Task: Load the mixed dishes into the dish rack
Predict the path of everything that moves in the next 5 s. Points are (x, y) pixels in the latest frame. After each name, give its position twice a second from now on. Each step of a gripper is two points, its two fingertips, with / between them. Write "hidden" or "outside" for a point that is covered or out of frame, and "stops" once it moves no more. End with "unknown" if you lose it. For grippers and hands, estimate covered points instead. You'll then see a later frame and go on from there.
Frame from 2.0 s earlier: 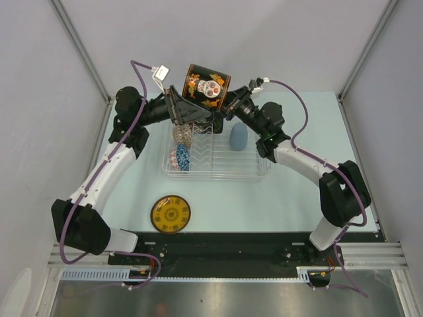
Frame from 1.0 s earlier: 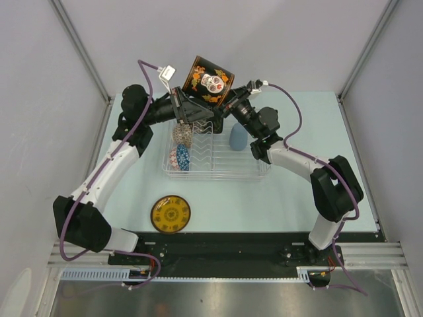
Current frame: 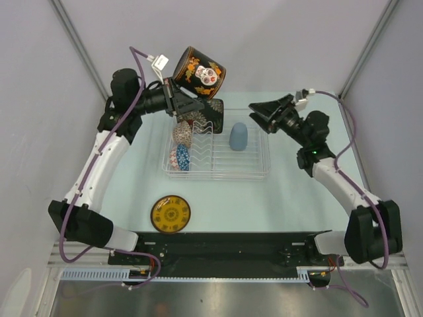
black mug with skull pattern: (199, 73) (230, 107) (246, 135) (245, 145) (244, 149) (246, 150) (246, 151) (246, 151) (246, 151) hidden hidden
robot's left gripper: (203, 105)/(204, 105) (229, 154)/(230, 155) (231, 153)/(233, 154) (230, 157)/(232, 158) (229, 163)/(231, 165) (231, 163)/(232, 165) (226, 158)/(233, 169) (225, 131)/(234, 147) (173, 127)/(185, 139) (145, 173)/(154, 185) (148, 196)/(153, 210)
robot's right gripper: (251, 104)/(252, 113) (290, 112)/(295, 116) (290, 123)/(298, 130) (290, 124)/(298, 131) (290, 126)/(299, 133) (290, 126)/(298, 134) (290, 126)/(298, 134) (285, 132)/(296, 139) (257, 134)/(270, 140) (219, 165)/(231, 161) (207, 192)/(219, 185)

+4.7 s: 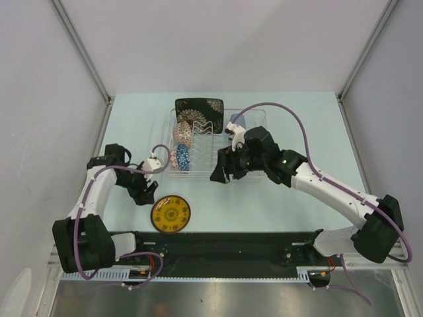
round yellow patterned plate: (171, 214) (171, 214) (173, 216) (177, 221) (177, 221) (177, 221) (177, 221) (181, 217) (187, 211) (194, 205) (195, 203)
robot's left gripper: (147, 189)/(154, 202) (150, 200)/(154, 212) (156, 204)/(158, 216) (174, 203)/(176, 215) (160, 184)/(163, 198) (165, 200)/(164, 215) (178, 205)/(176, 220) (187, 206)/(185, 220) (207, 193)/(207, 207) (176, 181)/(179, 198) (162, 195)/(163, 210)
robot's right gripper: (211, 178)/(223, 172) (206, 196)/(218, 189) (210, 203)/(221, 196) (220, 209)/(231, 203) (218, 208)/(229, 202) (219, 207)/(229, 202) (229, 202)/(240, 196) (234, 201)/(246, 197) (236, 202)/(247, 198) (225, 205)/(235, 201) (217, 203)/(225, 199)

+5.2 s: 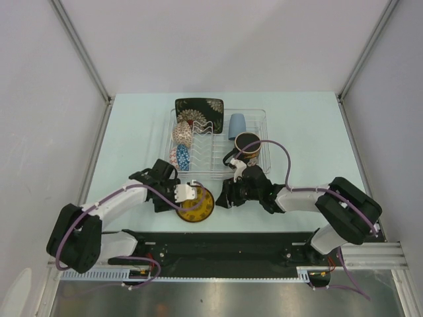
round yellow patterned plate: (195, 203) (199, 203) (202, 204) (203, 206) (204, 208) (205, 209) (205, 211) (210, 194) (201, 114) (202, 132) (203, 145)
robot's left gripper: (165, 194)/(166, 208) (178, 194)/(178, 209) (182, 198)/(181, 213) (183, 201)/(182, 215) (188, 200)/(187, 214) (189, 200)/(189, 214) (192, 193)/(193, 206) (153, 139)/(163, 153) (152, 147)/(161, 153) (154, 146)/(162, 152) (155, 143)/(163, 149)
robot's right gripper: (216, 202)/(224, 199) (211, 200)/(218, 197) (212, 199)/(218, 196) (212, 206)/(218, 202) (212, 201)/(217, 198) (209, 206)/(214, 203) (209, 203)/(210, 203) (215, 187)/(216, 186) (210, 111)/(211, 110) (207, 128)/(207, 127) (205, 141)/(205, 140)

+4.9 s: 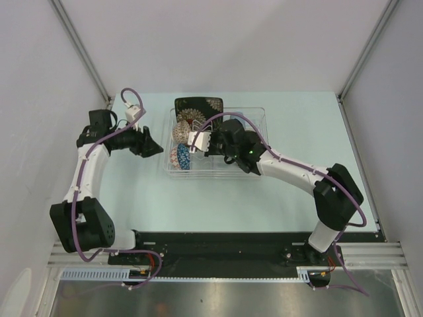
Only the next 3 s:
round yellow patterned plate: (203, 145) (203, 146) (203, 153) stops
robot's right gripper: (205, 139)/(205, 138) (206, 141)/(206, 140) (205, 148)/(205, 147) (205, 148)/(205, 144) (203, 152)/(210, 131) (213, 120)/(230, 100) (245, 134)/(268, 127)

